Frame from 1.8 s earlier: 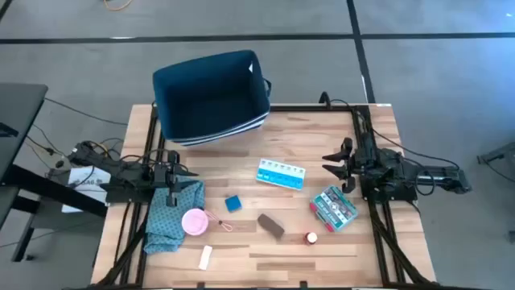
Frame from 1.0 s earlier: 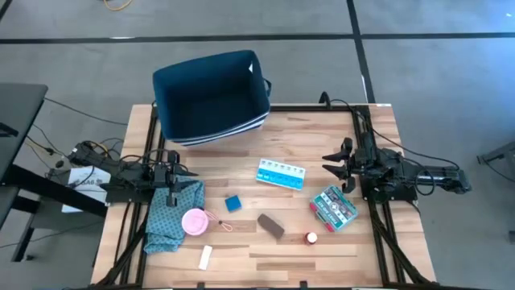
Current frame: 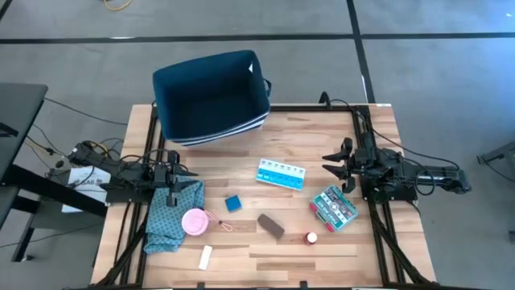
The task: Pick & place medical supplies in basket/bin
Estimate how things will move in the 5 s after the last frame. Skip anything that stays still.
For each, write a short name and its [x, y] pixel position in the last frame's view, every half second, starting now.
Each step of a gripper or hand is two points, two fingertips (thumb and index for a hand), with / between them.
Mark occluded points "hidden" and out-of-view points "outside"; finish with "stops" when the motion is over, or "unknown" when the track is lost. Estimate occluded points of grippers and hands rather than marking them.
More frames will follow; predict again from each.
robot's left gripper: [199, 176]/[199, 181] [199, 176]/[199, 181] [199, 176]/[199, 181] [199, 173]/[199, 178] [198, 181]/[197, 186] [189, 183]/[187, 187] [192, 172]/[191, 176] [196, 168]/[195, 172] [197, 171]/[196, 178] [205, 160]/[206, 170] [233, 188]/[233, 197]
robot's right gripper: [322, 165]/[322, 158] [322, 165]/[322, 158] [322, 165]/[322, 158] [322, 165]/[322, 158] [322, 165]/[322, 158] [322, 165]/[322, 158] [322, 165]/[322, 158] [321, 167]/[321, 160] [331, 159]/[331, 151] [330, 159]/[329, 152] [331, 152]/[330, 146]

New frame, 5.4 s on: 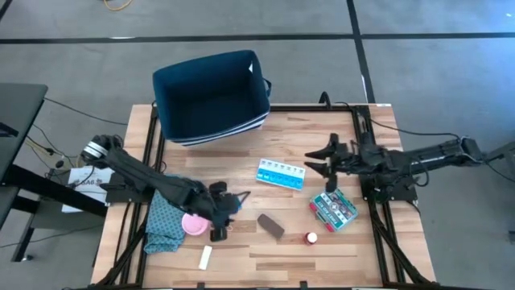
pink round container with strap: [195, 222] [195, 222] [195, 222] hidden hidden hidden hidden hidden hidden [196, 130] hidden
small blue bandage roll: [233, 203] [233, 203] [233, 203] [230, 197] [227, 190] [224, 182] stops
hand on the left: outside outside outside outside outside outside outside outside [333, 59]/[336, 66] [269, 52]/[276, 53] [199, 31]/[208, 33]
robot's left gripper: [234, 213]/[234, 221] [226, 226]/[226, 233] [227, 219]/[226, 227] [229, 217]/[229, 221] [238, 211]/[238, 211] [250, 174]/[250, 174] [227, 96]/[227, 96] [208, 56]/[208, 56] [210, 92]/[210, 92] [219, 103]/[221, 107] [213, 95]/[217, 103]
robot's right gripper: [303, 161]/[304, 154] [284, 167]/[285, 160] [281, 167]/[283, 160] [281, 169]/[283, 162] [282, 169]/[283, 162] [282, 169]/[283, 162] [282, 169]/[283, 162] [282, 169]/[283, 161] [282, 169]/[283, 161] [282, 169]/[283, 162] [275, 167]/[277, 160]

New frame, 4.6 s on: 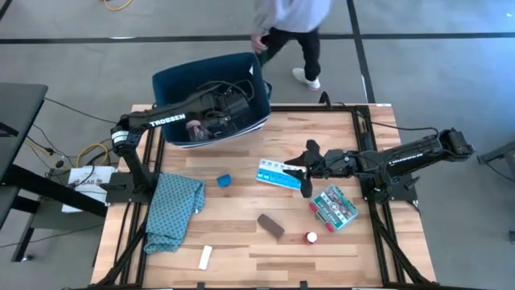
small blue bandage roll: [224, 180] [224, 180] [224, 180] [224, 180] [224, 180] [231, 180] [251, 119] [244, 93] hidden [237, 128] [237, 128]
hand on the left: [257, 51]/[264, 50] [185, 27]/[194, 28] [107, 11]/[116, 14] [56, 19]/[66, 22] outside outside outside outside outside outside outside
robot's left gripper: [219, 103]/[222, 109] [212, 94]/[216, 101] [203, 95]/[208, 103] [191, 96]/[198, 103] [193, 98]/[199, 106] stops
robot's right gripper: [283, 171]/[284, 164] [270, 164]/[272, 157] [235, 183]/[235, 171] [219, 191]/[218, 180] [222, 179]/[222, 172] [228, 187]/[228, 183] [244, 125]/[246, 119] [237, 94]/[239, 90] [230, 96]/[234, 86] [236, 113]/[238, 102] [279, 172]/[281, 161]

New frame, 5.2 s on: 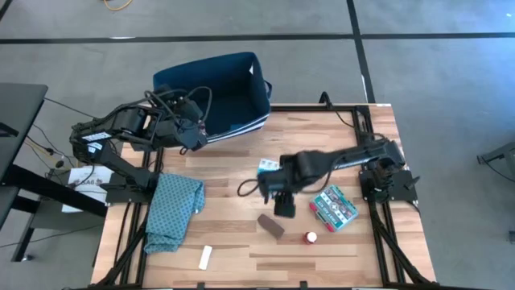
brown bandage roll: [270, 226] [270, 226] [270, 226] [270, 219] [258, 168] [247, 116] hidden hidden [243, 101] stops
robot's left gripper: [195, 103]/[201, 111] [200, 114]/[204, 122] [202, 126]/[207, 134] [203, 155]/[207, 164] [200, 178]/[203, 188] [196, 187]/[202, 193] [199, 215]/[204, 221] [201, 247]/[206, 252] [204, 252]/[208, 257] [219, 221]/[220, 222] [223, 119]/[224, 120]
robot's right gripper: [279, 196]/[280, 184] [269, 224]/[272, 214] [264, 234]/[267, 225] [266, 220]/[266, 216] [261, 114]/[263, 108] [240, 100]/[241, 95] [236, 105]/[239, 94] [230, 106]/[233, 94] [228, 134]/[230, 121] [231, 121]/[235, 108] [306, 48]/[316, 40]

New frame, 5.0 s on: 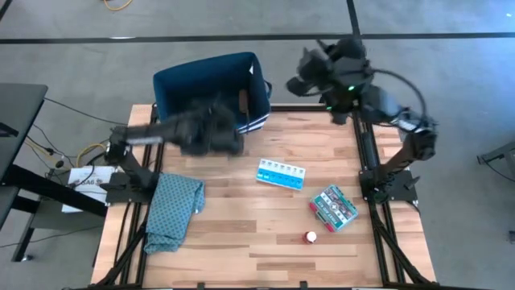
small white packet: hidden [204, 97] [208, 98] [224, 125] [224, 126] [224, 126] hidden [224, 126] stops
red bottle with white cap: [310, 238] [310, 238] [310, 238] [310, 238] [310, 238] [310, 238] [310, 238] [310, 238] [309, 236] [305, 236] [267, 183]
hand on the right: outside outside outside outside outside outside outside outside [13, 10]/[11, 17] [63, 25]/[63, 32] [165, 37]/[163, 44]
robot's left gripper: [223, 119]/[224, 120] [207, 91]/[210, 93] [212, 92]/[216, 98] [212, 89]/[217, 97] [232, 79]/[237, 88] [244, 101]/[248, 111] [250, 121]/[254, 131] [250, 149]/[254, 161] [229, 173]/[235, 185] [220, 191]/[228, 199] [215, 182]/[223, 187]
robot's right gripper: [306, 48]/[316, 40] [304, 104]/[308, 94] [302, 137]/[306, 125] [311, 181]/[313, 168] [326, 222]/[325, 208] [327, 232]/[326, 218] [317, 244]/[315, 230] [309, 244]/[308, 231] [307, 240]/[306, 229] [302, 239]/[301, 231] [271, 189]/[274, 179]

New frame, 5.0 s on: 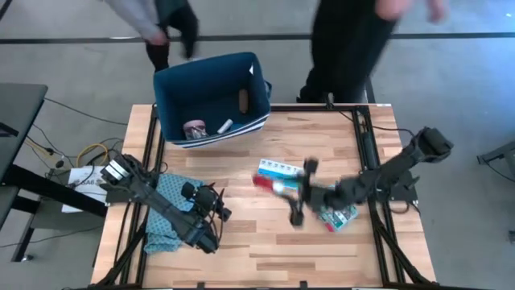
small white packet: [224, 126] [220, 123] [216, 120] [210, 115] [221, 124] [225, 127] stops
blue and white pill organizer: [281, 174] [281, 174] [281, 174] [281, 174] [281, 174] [281, 174] [281, 174] [281, 174] [272, 192] [267, 204] [267, 203]
hand on the right: [165, 37]/[163, 44] [270, 34]/[271, 41] [375, 32]/[380, 37] [457, 67]/[465, 73] outside outside outside outside outside outside outside
robot's left gripper: [215, 182]/[223, 187] [217, 177]/[225, 183] [215, 181]/[223, 185] [216, 182]/[224, 187] [218, 183]/[226, 188] [223, 181]/[226, 183] [226, 178]/[226, 179] [227, 172]/[227, 172] [228, 171]/[228, 171] [232, 171]/[232, 171] [252, 166]/[252, 166]
robot's right gripper: [271, 189]/[274, 179] [244, 100]/[247, 92] [226, 99]/[231, 90] [230, 96]/[235, 84] [272, 137]/[273, 123] [287, 165]/[288, 156] [287, 158]/[287, 158] [281, 158]/[281, 158] [274, 175]/[274, 175] [267, 210]/[267, 210] [282, 223]/[282, 223]

